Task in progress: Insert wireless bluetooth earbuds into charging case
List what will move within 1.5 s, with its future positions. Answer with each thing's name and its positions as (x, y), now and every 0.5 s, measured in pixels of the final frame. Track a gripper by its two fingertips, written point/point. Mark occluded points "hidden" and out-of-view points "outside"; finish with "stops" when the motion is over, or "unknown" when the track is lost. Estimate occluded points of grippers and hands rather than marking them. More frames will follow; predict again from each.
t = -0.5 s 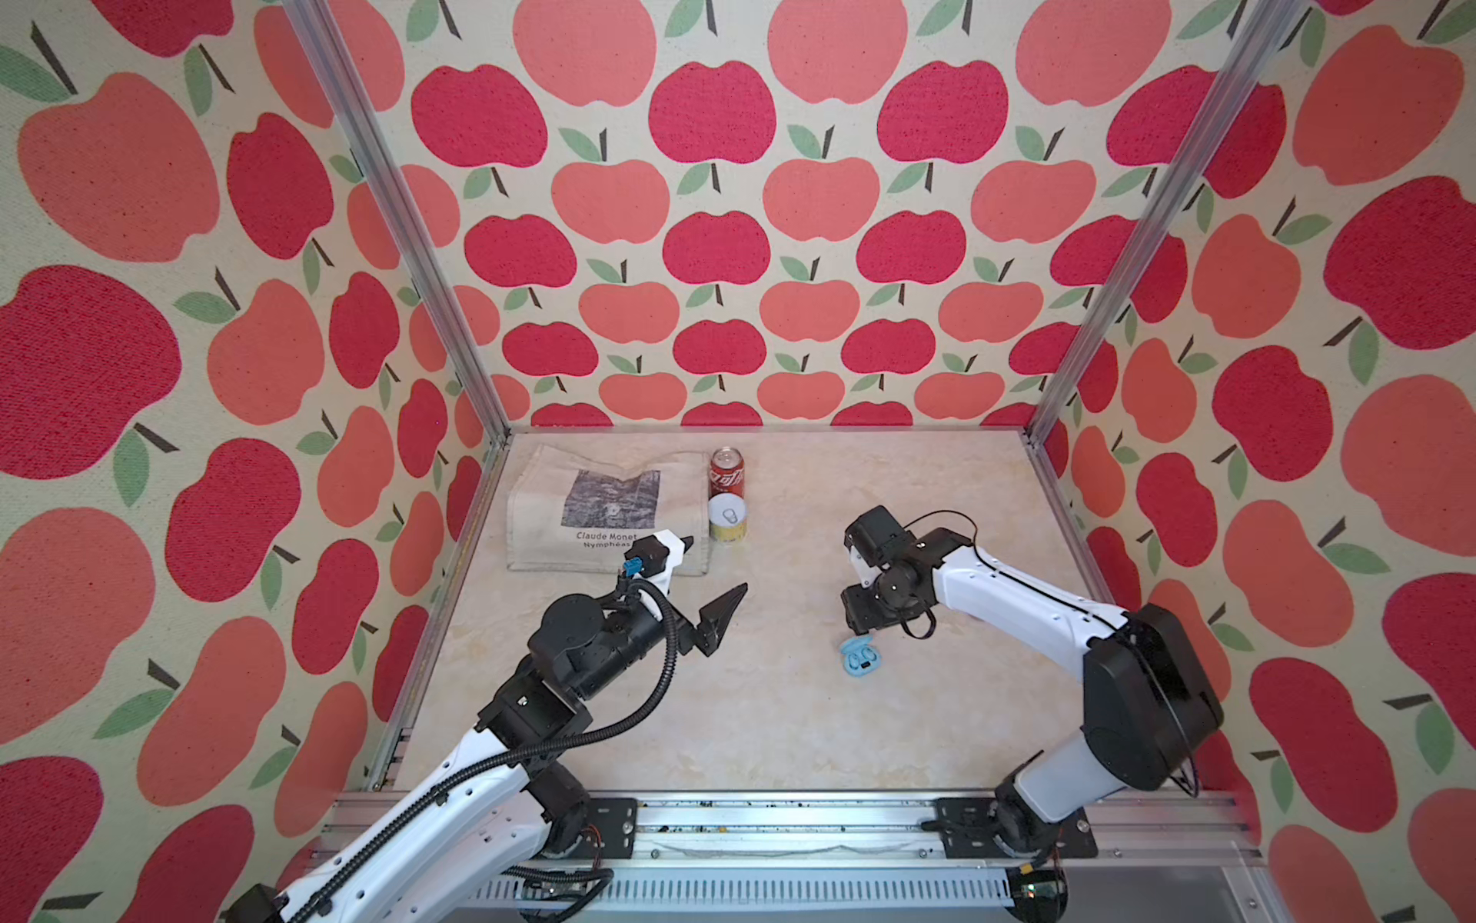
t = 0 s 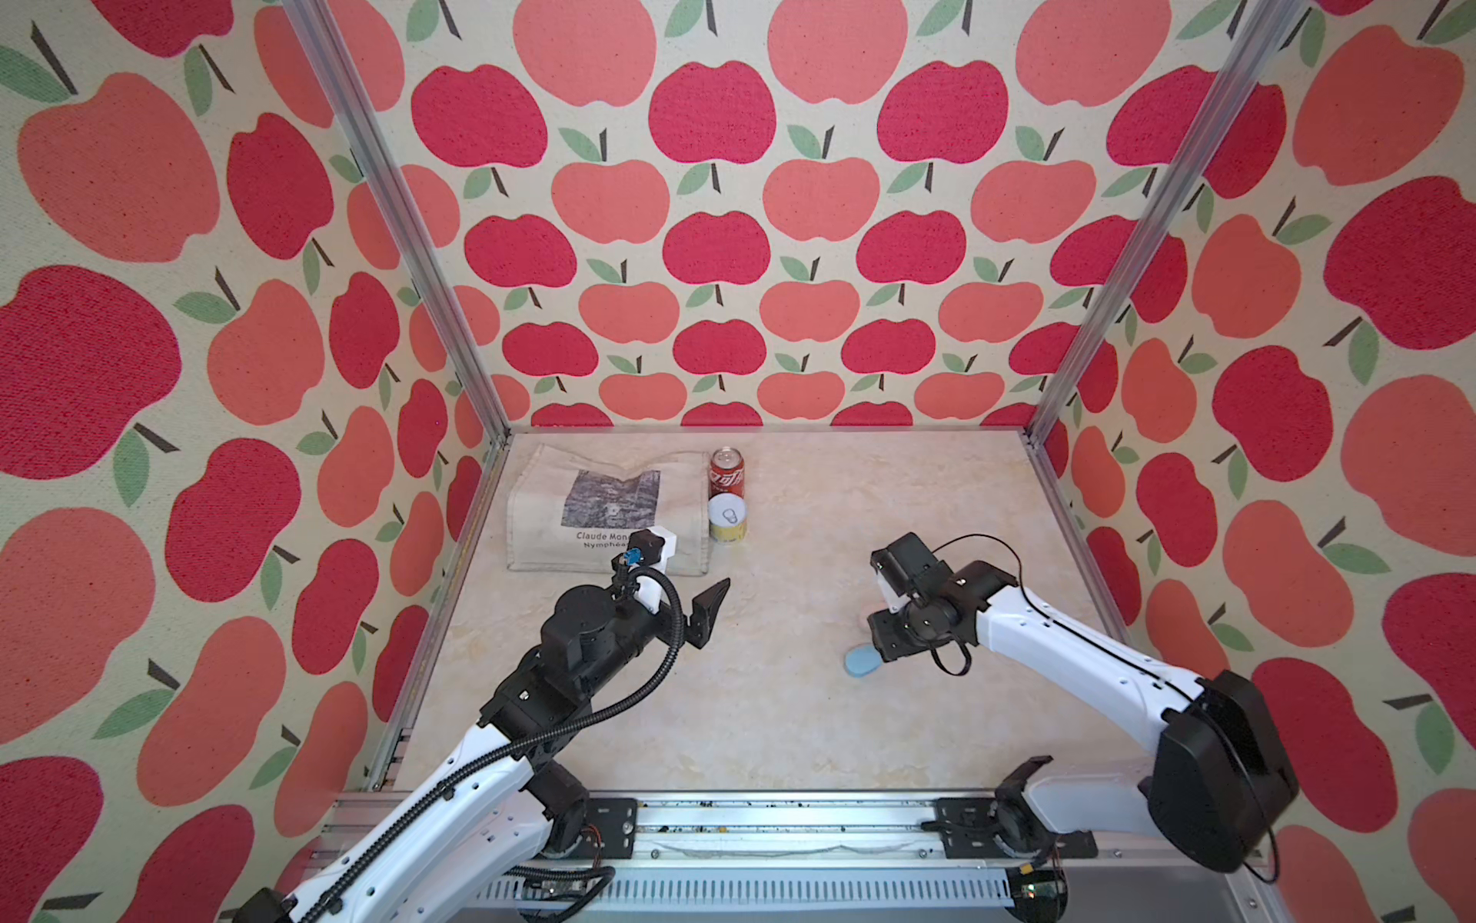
robot's left gripper: (671, 549)/(726, 581) (536, 556)/(594, 542) (542, 569)/(595, 558) (549, 558)/(603, 552)
robot's right gripper: (875, 644)/(906, 634) (923, 567)/(957, 557) (950, 592)/(983, 586) (936, 559)/(988, 556)

